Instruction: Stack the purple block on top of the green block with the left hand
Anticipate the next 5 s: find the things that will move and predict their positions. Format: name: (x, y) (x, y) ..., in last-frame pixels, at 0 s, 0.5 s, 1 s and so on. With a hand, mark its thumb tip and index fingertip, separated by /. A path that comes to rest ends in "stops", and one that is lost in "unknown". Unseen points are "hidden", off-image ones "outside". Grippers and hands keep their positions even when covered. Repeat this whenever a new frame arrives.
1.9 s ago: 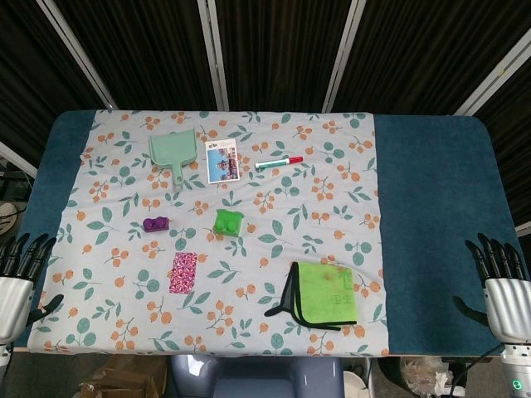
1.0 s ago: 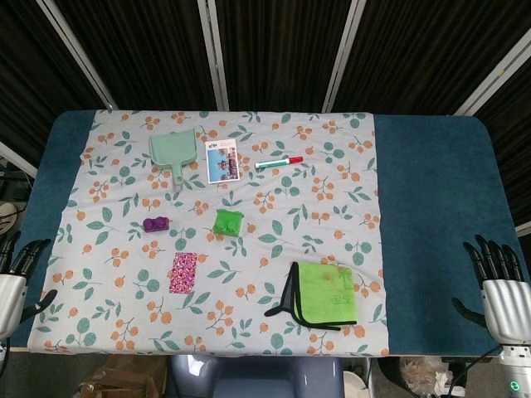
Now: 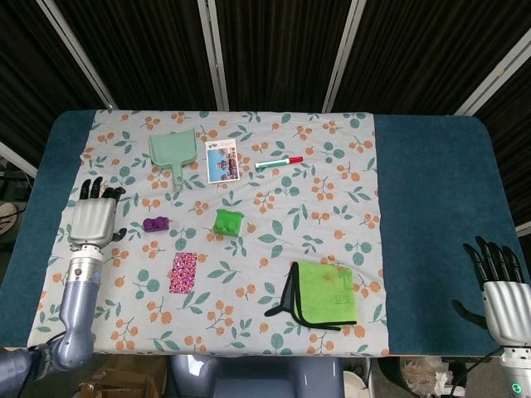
left robot hand: (125, 230)/(124, 192) (140, 230)/(140, 194) (144, 233)/(144, 199) (149, 237)/(150, 206) (153, 241)/(154, 211) (158, 239)/(158, 212) (160, 237)/(161, 214) (162, 237)/(163, 215) (162, 238)/(162, 217) (160, 239)/(160, 219) (157, 240)/(156, 218)
right robot hand: (454, 301)/(465, 245) (455, 300)/(465, 244) (450, 299)/(458, 243) (446, 298)/(454, 242) stops

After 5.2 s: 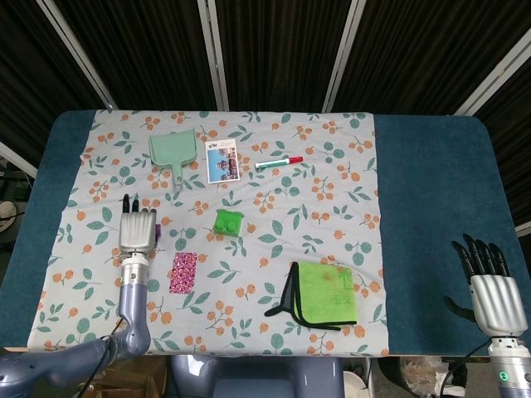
purple block: (149, 231) (169, 219) (191, 211) (203, 214) hidden hidden hidden hidden hidden hidden hidden
left robot hand: (155, 240)/(154, 217) (175, 228)/(174, 205) (197, 221)/(198, 198) (209, 223)/(211, 200) (224, 225)/(228, 203) (233, 228)/(238, 207) (234, 229)/(239, 209) (232, 229)/(237, 209) stops

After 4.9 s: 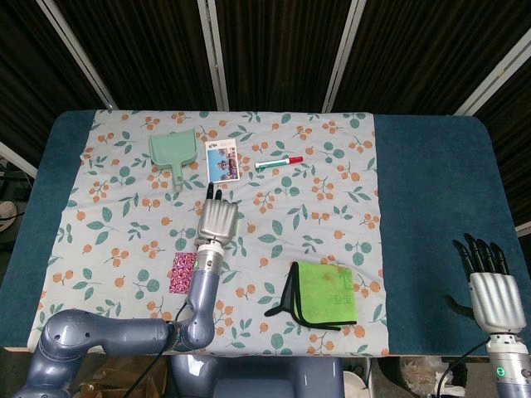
left robot hand: (230, 231)/(235, 211) (227, 231)/(232, 211) (224, 230)/(229, 211) (223, 229)/(229, 211) (222, 229)/(228, 210) (222, 230)/(228, 207) (217, 229)/(226, 198) (208, 226)/(218, 188) (203, 231)/(214, 198) stops

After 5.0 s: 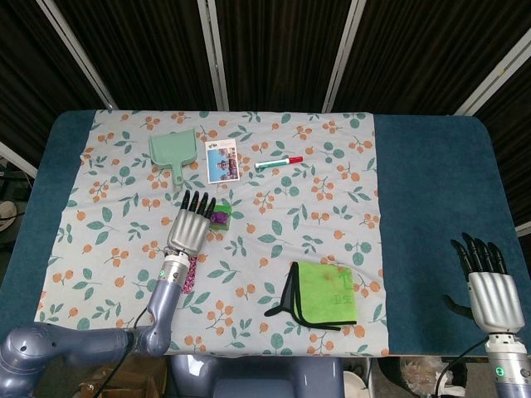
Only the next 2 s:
left robot hand: (203, 231)/(214, 198) (205, 231)/(217, 196) (210, 228)/(226, 193) (156, 240)/(171, 198) (94, 273)/(101, 232)
right robot hand: (443, 296)/(451, 240) (443, 295)/(452, 240) (442, 295)/(450, 240) (438, 297)/(444, 242) (435, 299)/(440, 243)

